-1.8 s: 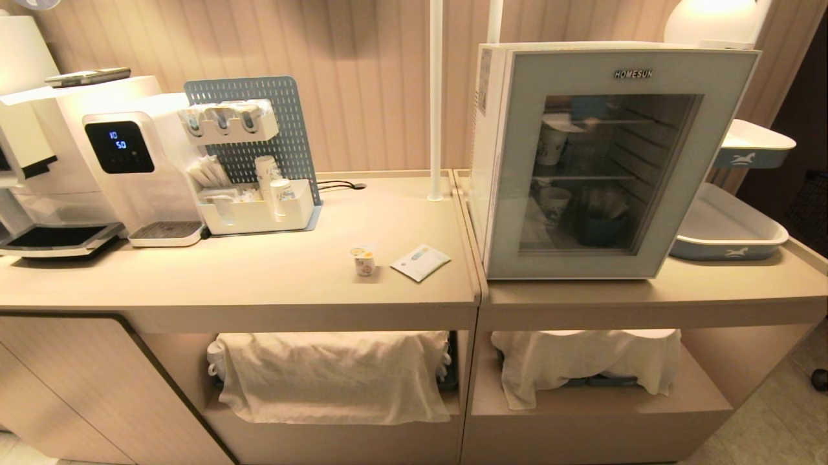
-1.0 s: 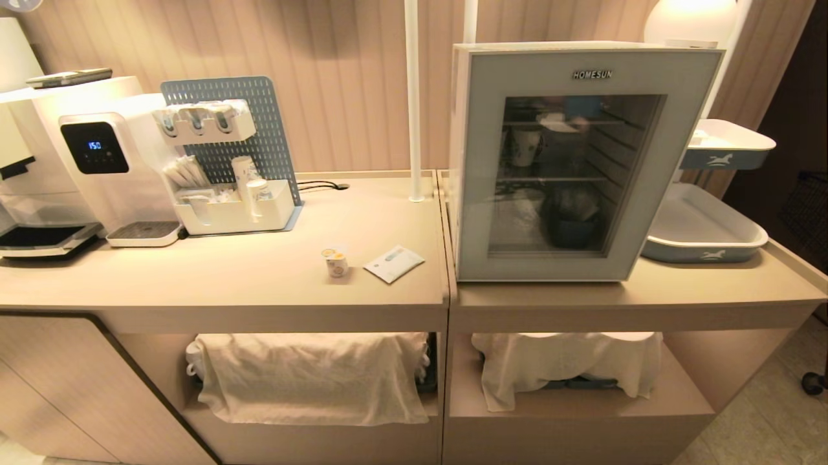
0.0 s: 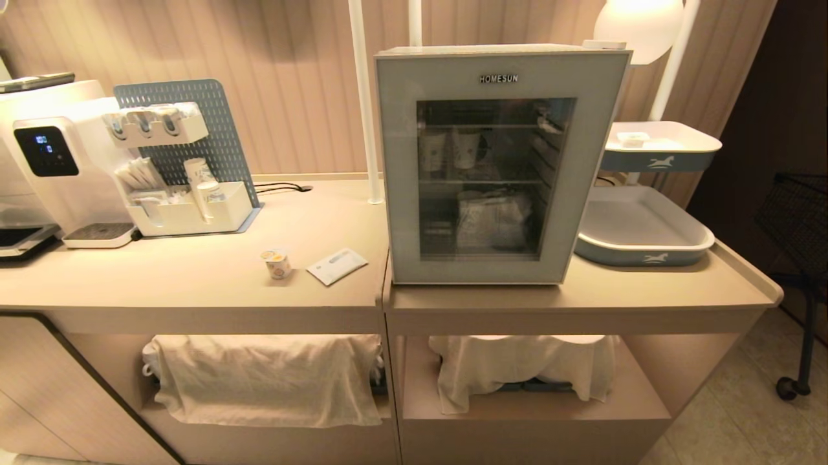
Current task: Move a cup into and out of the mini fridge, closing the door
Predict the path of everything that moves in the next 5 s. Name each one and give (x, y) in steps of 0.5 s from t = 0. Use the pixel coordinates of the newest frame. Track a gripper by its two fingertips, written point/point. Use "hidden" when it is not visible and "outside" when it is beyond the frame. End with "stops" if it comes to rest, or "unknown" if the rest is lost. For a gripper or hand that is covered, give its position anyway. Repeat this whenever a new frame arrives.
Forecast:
mini fridge glass door: (492, 176) (505, 192) (510, 198) (510, 198) (510, 198) (510, 198) (510, 198) (512, 198) (518, 201) (522, 206) (540, 219)
small sealed cup with orange-printed lid: (277, 265) (262, 288) (257, 296) stops
robot's left gripper: outside outside outside outside (273, 159)/(290, 141) (341, 207)/(343, 212) (375, 192)/(389, 204) (385, 200)/(400, 210) (400, 210)/(416, 219) (395, 226)/(410, 237) (405, 240)/(418, 262)

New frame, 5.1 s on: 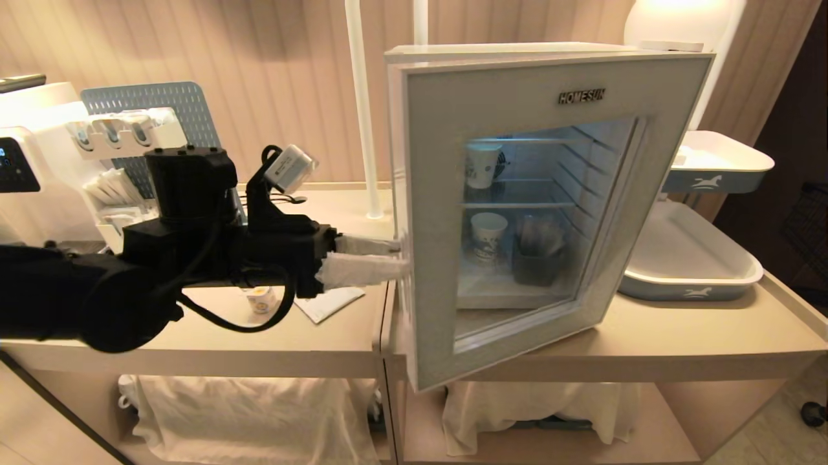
mini fridge glass door: (542, 221) (598, 262) (648, 283) (676, 284) (698, 279) (721, 269) (721, 268) (723, 271) stops
robot's left gripper: (412, 244)/(424, 272) (485, 301)/(510, 392) (472, 298)/(503, 325) (518, 353)/(520, 355) outside outside outside outside (466, 204)/(469, 203) (282, 189)/(285, 188) (8, 230)/(13, 228)

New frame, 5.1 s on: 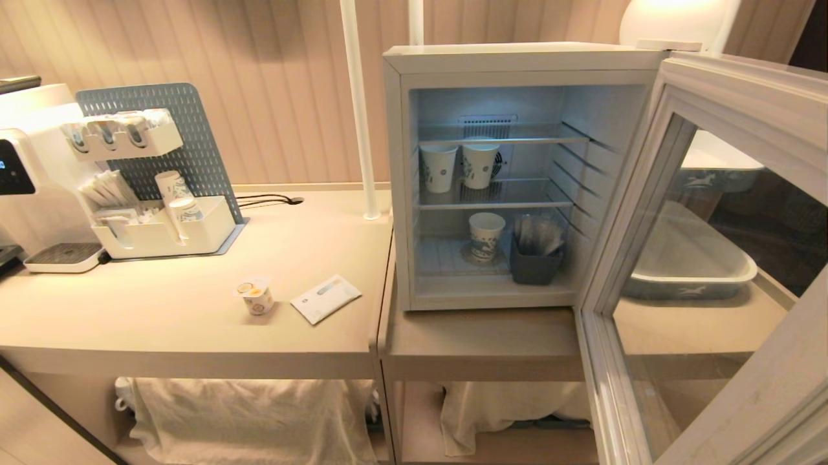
mini fridge glass door: (727, 271) (727, 271) (727, 271) (697, 255) (662, 237) (629, 219) (639, 216) (697, 212) (739, 211) (774, 213) (798, 219)
small sealed cup with orange-printed lid: (256, 297) (256, 297) (256, 297) (265, 283) (274, 266) (284, 250) (292, 248) (328, 248) (366, 247) (404, 246) (441, 244)

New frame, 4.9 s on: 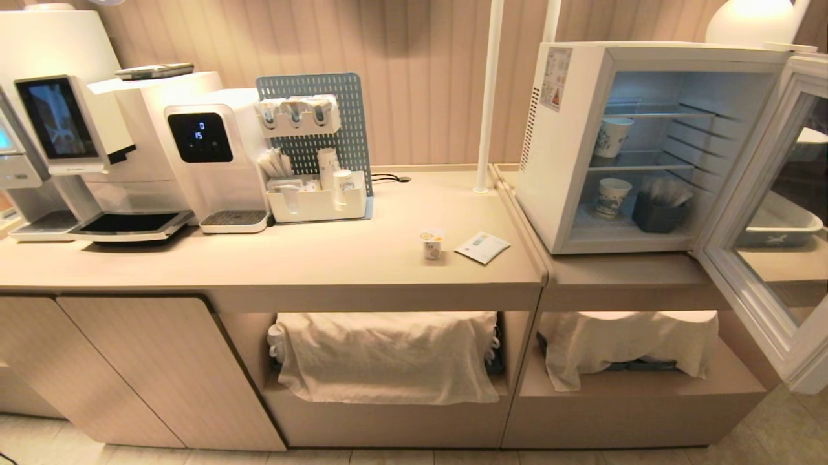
mini fridge glass door: (794, 217) (806, 226) (811, 251) (818, 289) hidden hidden hidden hidden hidden hidden hidden
small sealed cup with orange-printed lid: (431, 244) (466, 244) (474, 257) (482, 283) (492, 312) (494, 319) stops
robot's right gripper: outside outside outside outside outside outside (658, 337)/(660, 336) (550, 318)/(551, 318) (527, 326)/(544, 322) (519, 340)/(554, 330) (489, 333)/(529, 319)

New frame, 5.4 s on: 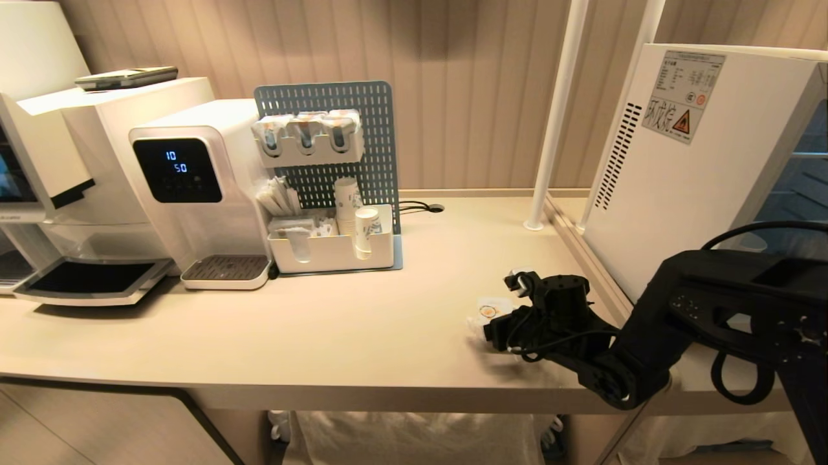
small sealed cup with orange-printed lid: (494, 319) (493, 312) (506, 300) (559, 281) (638, 262) hidden hidden hidden hidden hidden hidden
robot's right gripper: (472, 324)/(514, 311) (476, 317)/(503, 309) (484, 315)/(501, 310) (521, 284)/(542, 279) (721, 271)/(763, 271) (714, 214)/outside outside outside stops

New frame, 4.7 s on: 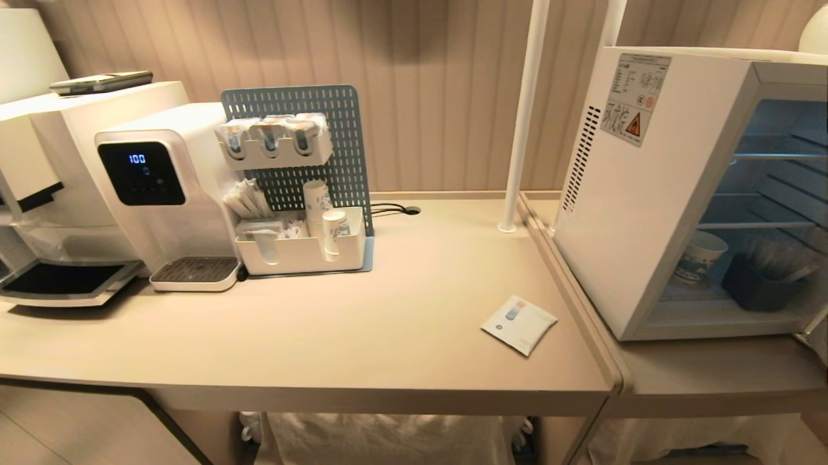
mini fridge glass door: (820, 338) (810, 342) (805, 348) (815, 391) stops
small sealed cup with orange-printed lid: hidden hidden hidden hidden hidden hidden hidden hidden (824, 344) (708, 310) (651, 316)
robot's right gripper: outside outside outside outside outside outside outside outside (805, 340)/outside (669, 310)/(695, 309) (617, 309)/(641, 309)

